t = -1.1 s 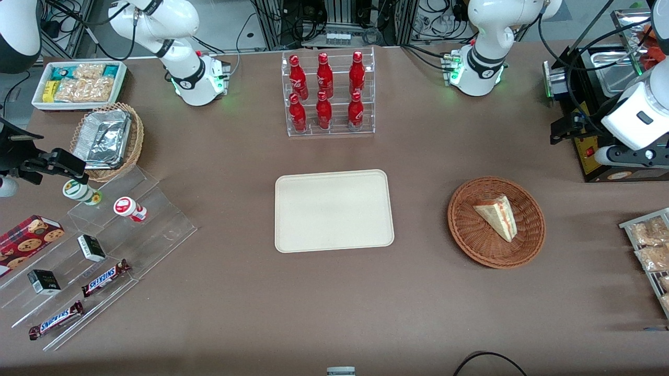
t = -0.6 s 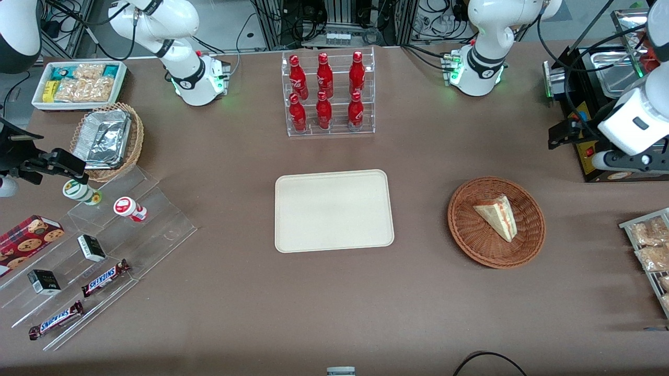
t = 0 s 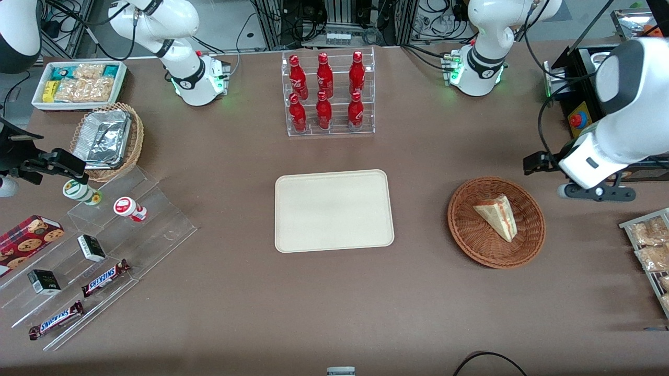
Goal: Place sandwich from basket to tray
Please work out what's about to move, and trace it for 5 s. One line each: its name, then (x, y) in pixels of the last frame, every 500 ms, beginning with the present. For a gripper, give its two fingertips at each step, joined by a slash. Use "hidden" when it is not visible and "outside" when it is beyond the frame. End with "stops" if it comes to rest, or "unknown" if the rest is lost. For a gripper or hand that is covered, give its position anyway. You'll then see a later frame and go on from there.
wrapped triangular sandwich: (498, 216) (498, 216) (498, 216) (498, 216) (498, 216) (498, 216) (498, 216) (497, 215) (482, 212) (442, 209) (386, 206)
gripper: (527, 172)/(564, 174) (507, 188)/(540, 190) (498, 198)/(528, 196) (498, 209)/(523, 196) (495, 216)/(514, 196) (487, 217)/(507, 197) (486, 215)/(506, 197) (490, 210)/(499, 202) (488, 201)/(493, 197) (434, 194)/(439, 192) (380, 189)/(385, 188)

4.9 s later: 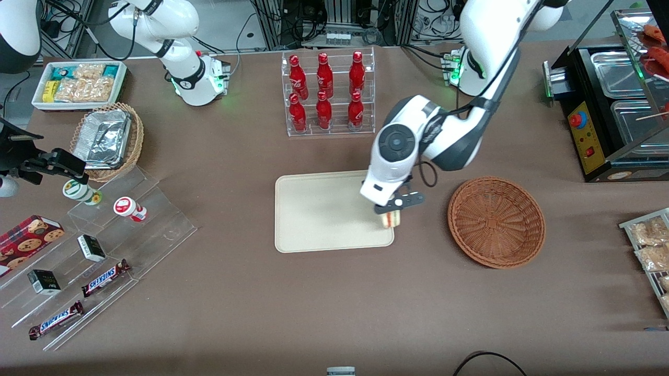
wrapped triangular sandwich: (389, 206) (357, 205) (344, 214) (343, 216) (341, 213) stops
gripper: (384, 189)/(389, 188) (354, 190)/(358, 189) (340, 200)/(345, 199) (341, 203)/(346, 202) (339, 200)/(343, 199) (331, 201)/(349, 197) (325, 193)/(355, 188) (362, 195)/(395, 185) (419, 205)/(454, 196) (478, 197)/(515, 191) (511, 152)/(550, 149)

